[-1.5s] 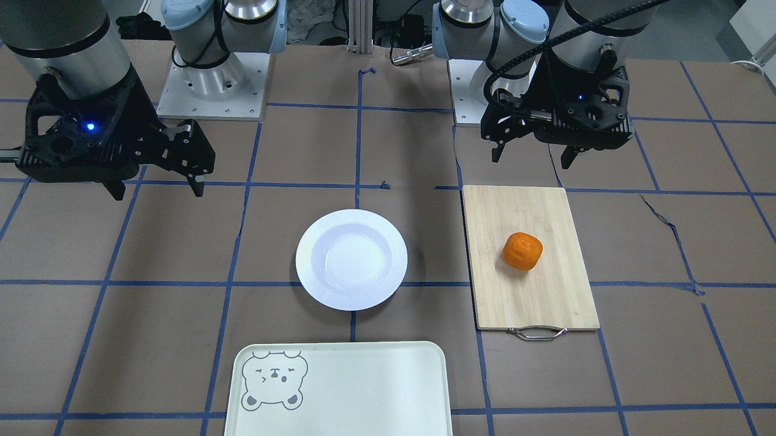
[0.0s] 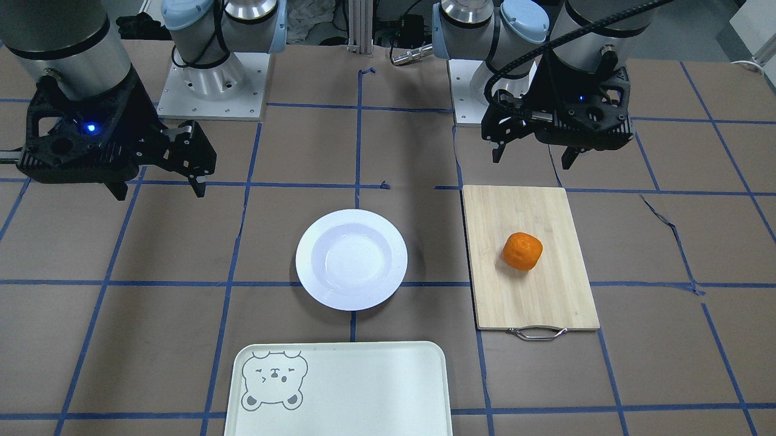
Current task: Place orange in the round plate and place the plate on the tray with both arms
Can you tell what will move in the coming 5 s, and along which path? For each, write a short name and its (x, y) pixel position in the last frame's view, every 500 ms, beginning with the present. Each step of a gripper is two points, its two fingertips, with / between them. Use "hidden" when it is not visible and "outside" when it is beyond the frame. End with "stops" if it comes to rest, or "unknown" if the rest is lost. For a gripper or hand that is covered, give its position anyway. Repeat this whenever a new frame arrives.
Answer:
orange: (523, 251) (523, 251) (523, 251) (523, 251) (522, 252) (518, 257) (487, 259) (427, 256) (368, 252) (339, 250) (345, 250)
robot's left gripper: (560, 166)/(498, 160) (563, 201)/(507, 199) (547, 232)/(500, 226) (545, 248)/(506, 232) (543, 254)/(507, 239) (541, 257)/(509, 244) (499, 251)/(465, 246) (398, 230)/(364, 232) (366, 235)/(334, 238) (374, 237)/(331, 241) (411, 204)/(361, 208)
robot's right gripper: (199, 190)/(126, 193) (199, 190)/(127, 192) (200, 191)/(128, 193) (201, 191)/(129, 193) (201, 191)/(129, 193) (201, 191)/(129, 193) (201, 191)/(129, 193) (201, 191)/(129, 193) (201, 191)/(129, 193) (201, 192)/(130, 194) (236, 216)/(172, 224)

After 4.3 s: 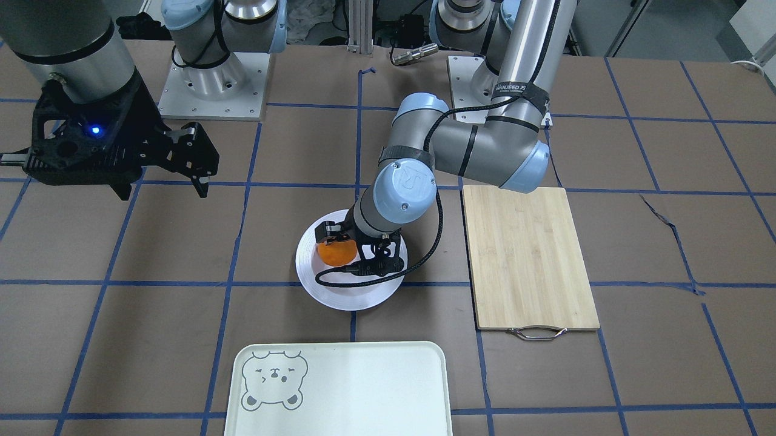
orange: (336, 251) (342, 250) (349, 250) (352, 249) (352, 250) (353, 250) (354, 251) (354, 251) (354, 251) (354, 251) (352, 287)
white round plate: (352, 259) (352, 259) (352, 259) (352, 259) (352, 259) (352, 259) (352, 259) (352, 259) (352, 259) (352, 259) (346, 294)
robot's left gripper: (369, 237)/(330, 240) (387, 227)/(341, 231) (447, 175)/(392, 177) (477, 157)/(417, 154) (525, 178)/(463, 176) (546, 160)/(485, 160) (544, 145)/(485, 145) stops
robot's right gripper: (201, 191)/(129, 193) (209, 200)/(139, 204) (264, 244)/(209, 253) (301, 254)/(258, 265) (316, 257)/(277, 268) (323, 257)/(286, 265) (330, 255)/(294, 260) (334, 254)/(303, 258) (327, 256)/(312, 258) (321, 257)/(317, 258) (317, 272)/(314, 272)

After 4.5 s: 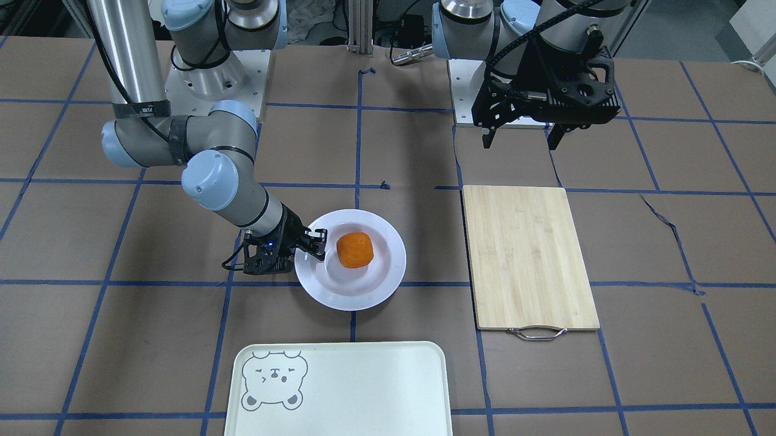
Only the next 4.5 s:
orange: (354, 251) (352, 290) (351, 329) (350, 365) (355, 390) (360, 414) stops
white round plate: (352, 259) (345, 297) (338, 336) (334, 369) (338, 389) (341, 408) stops
robot's right gripper: (321, 258)/(317, 258) (317, 274)/(313, 274) (307, 305)/(304, 305) (296, 389)/(294, 389) (301, 405)/(297, 404) (295, 409)/(263, 402) (237, 378)/(186, 371) (199, 238)/(132, 236) (198, 151)/(127, 153) (197, 150)/(127, 151)

